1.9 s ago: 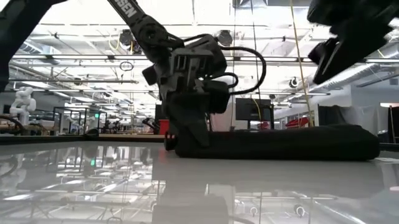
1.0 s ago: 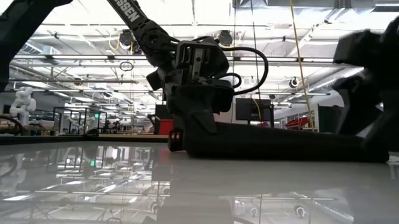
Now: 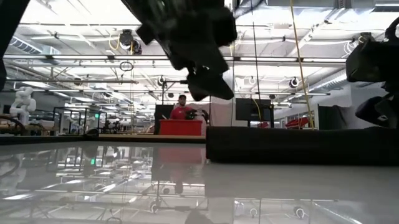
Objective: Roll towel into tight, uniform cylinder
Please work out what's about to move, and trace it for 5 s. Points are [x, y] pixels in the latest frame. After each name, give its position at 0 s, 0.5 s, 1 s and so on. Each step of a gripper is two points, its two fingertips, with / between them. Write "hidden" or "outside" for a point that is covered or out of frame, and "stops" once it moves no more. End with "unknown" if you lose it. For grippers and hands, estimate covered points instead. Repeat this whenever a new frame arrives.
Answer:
black towel with white tag: [309, 146] [318, 146] [321, 145] [317, 143] [310, 141] [305, 141] [305, 140] [303, 138] [308, 138] [320, 136] [320, 132]
robot's left gripper: [230, 95]/[223, 67] [251, 95]/[239, 100] [246, 143]/[241, 154] [235, 144]/[235, 144] [228, 117]/[228, 116] [212, 138]/[212, 138] [218, 134]/[218, 134] [218, 134]/[218, 133] [218, 129]/[218, 127] [241, 116]/[241, 114] [258, 82]/[251, 51]
robot's right gripper: outside outside outside outside outside outside outside/[382, 97] outside/[370, 155] outside outside outside

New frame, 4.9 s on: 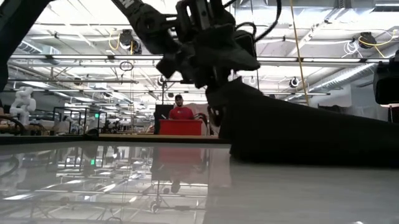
black towel with white tag: [320, 132] [320, 134] [322, 142] [324, 143] [322, 139] [314, 125] [312, 128] [309, 131] [301, 137] [309, 147] [309, 145]
robot's left gripper: [259, 91]/[255, 63] [247, 82]/[225, 80] [252, 121]/[241, 136] [252, 139]/[242, 152] [243, 162]/[239, 164] [215, 91]/[213, 87] [205, 130]/[204, 126] [204, 122]/[203, 119] [184, 138]/[183, 134] [199, 129]/[190, 99] [222, 61]/[197, 38]

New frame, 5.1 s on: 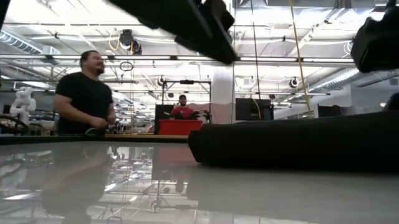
black towel with white tag: [309, 144] [314, 143] [315, 142] [313, 139] [308, 136] [300, 134] [290, 138] [289, 139] [286, 141] [284, 144] [281, 144]
robot's left gripper: [231, 60]/[206, 43] [247, 113]/[233, 123] [253, 140]/[238, 163] [244, 163]/[243, 164] [220, 153]/[219, 151] [213, 140]/[213, 138] [187, 166]/[187, 164] [187, 167]/[187, 165] [188, 165]/[188, 163] [195, 152]/[196, 132] [199, 102]/[196, 85]
robot's right gripper: outside outside outside outside outside outside outside/[393, 129] outside/[377, 103] outside/[366, 141] [395, 160]/[360, 157] [370, 169]/[349, 166]

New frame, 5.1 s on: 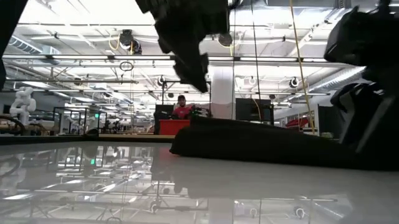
black towel with white tag: [281, 144] [267, 145] [254, 148] [241, 145] [231, 143] stops
robot's left gripper: [204, 91]/[199, 74] [220, 127]/[219, 124] [207, 138]/[207, 136] [196, 75]/[196, 63] outside outside outside [106, 47]/[102, 31] [101, 88]/[99, 77] [92, 111]/[90, 104] [82, 119]/[73, 110]
robot's right gripper: [358, 167]/[340, 165] [326, 162]/[318, 161] [306, 160]/[302, 159] [269, 150]/[274, 153] [234, 129]/[246, 139] [236, 65]/[240, 83] outside outside/[317, 14] [333, 38]/[326, 46] stops

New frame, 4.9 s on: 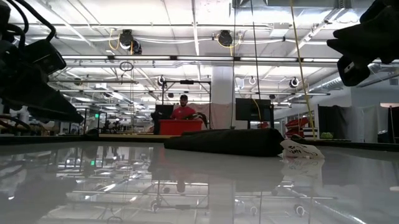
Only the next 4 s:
robot's right gripper: [335, 39]/[329, 46] [329, 20]/[325, 27] [332, 60]/[328, 65] [345, 86]/[339, 90] [347, 83]/[341, 88] stops

